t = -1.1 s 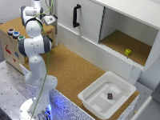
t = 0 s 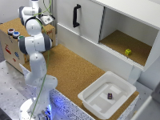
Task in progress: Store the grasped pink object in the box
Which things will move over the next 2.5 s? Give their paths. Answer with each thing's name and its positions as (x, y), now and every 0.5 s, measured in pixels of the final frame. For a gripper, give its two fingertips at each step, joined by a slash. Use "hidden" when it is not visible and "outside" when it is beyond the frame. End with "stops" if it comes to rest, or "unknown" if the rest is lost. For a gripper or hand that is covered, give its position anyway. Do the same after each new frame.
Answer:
gripper: (39, 28)/(33, 32) (38, 29)/(35, 31) (43, 28)/(40, 29) (56, 32)/(52, 33) (70, 46)/(66, 46) (86, 61)/(82, 61)

